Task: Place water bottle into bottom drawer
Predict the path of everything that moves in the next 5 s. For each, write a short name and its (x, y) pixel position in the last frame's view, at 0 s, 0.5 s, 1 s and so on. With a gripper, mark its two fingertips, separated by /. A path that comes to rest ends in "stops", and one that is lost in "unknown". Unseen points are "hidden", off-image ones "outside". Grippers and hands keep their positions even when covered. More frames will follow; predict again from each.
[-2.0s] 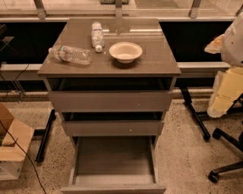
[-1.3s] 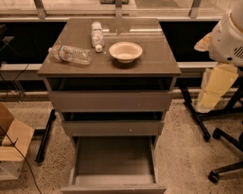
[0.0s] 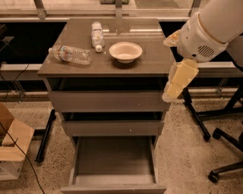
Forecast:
clear plastic water bottle: (71, 55) (71, 55) (71, 55) (71, 55) (71, 55) (71, 55) (71, 55) (71, 55) (70, 55) (70, 55) (75, 49)
robot gripper with yellow fingers: (167, 99)/(165, 42) (137, 88)/(137, 34) (116, 81)/(118, 32) (100, 76)/(103, 32) (89, 73)/(91, 34) (85, 72)/(87, 37) (82, 70)/(85, 39) (78, 69)/(82, 44) (77, 67)/(80, 48) (79, 63)/(80, 50) (87, 58)/(88, 44)

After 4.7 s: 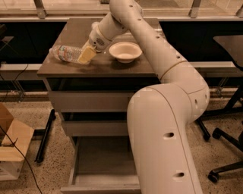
clear plastic water bottle: (71, 54) (77, 47) (88, 64) (100, 93) (106, 112) (107, 123) (107, 129) (111, 138) (115, 146) (114, 148) (112, 155)
robot gripper with yellow fingers: (80, 62)/(82, 49) (90, 56)/(91, 41) (103, 74)/(102, 56) (118, 102)/(113, 83) (122, 121)/(118, 103) (122, 131)/(119, 115) (121, 136)/(118, 120) (124, 145)/(122, 132) (126, 154)/(126, 141) (125, 156)/(124, 143) (121, 161)/(122, 151)

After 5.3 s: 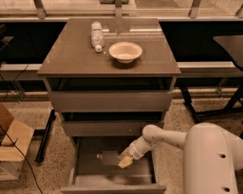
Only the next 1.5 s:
clear plastic water bottle: (112, 158) (112, 164) (113, 171) (112, 173)
robot gripper with yellow fingers: (120, 166)/(121, 155) (120, 172)/(120, 163) (120, 178)/(122, 169) (120, 179)/(122, 169)

